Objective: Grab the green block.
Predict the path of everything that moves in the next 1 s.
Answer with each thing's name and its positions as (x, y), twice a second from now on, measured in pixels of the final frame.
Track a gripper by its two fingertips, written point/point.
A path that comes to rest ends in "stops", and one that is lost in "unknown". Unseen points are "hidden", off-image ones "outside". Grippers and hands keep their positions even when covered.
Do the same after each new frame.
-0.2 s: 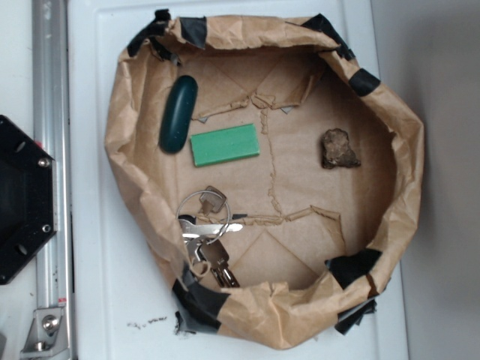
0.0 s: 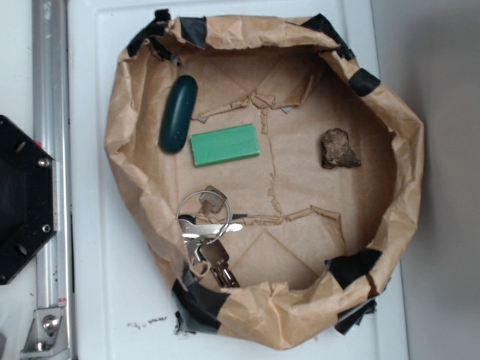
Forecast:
black robot gripper: outside (126, 193)/(120, 97) (219, 184)/(210, 109)

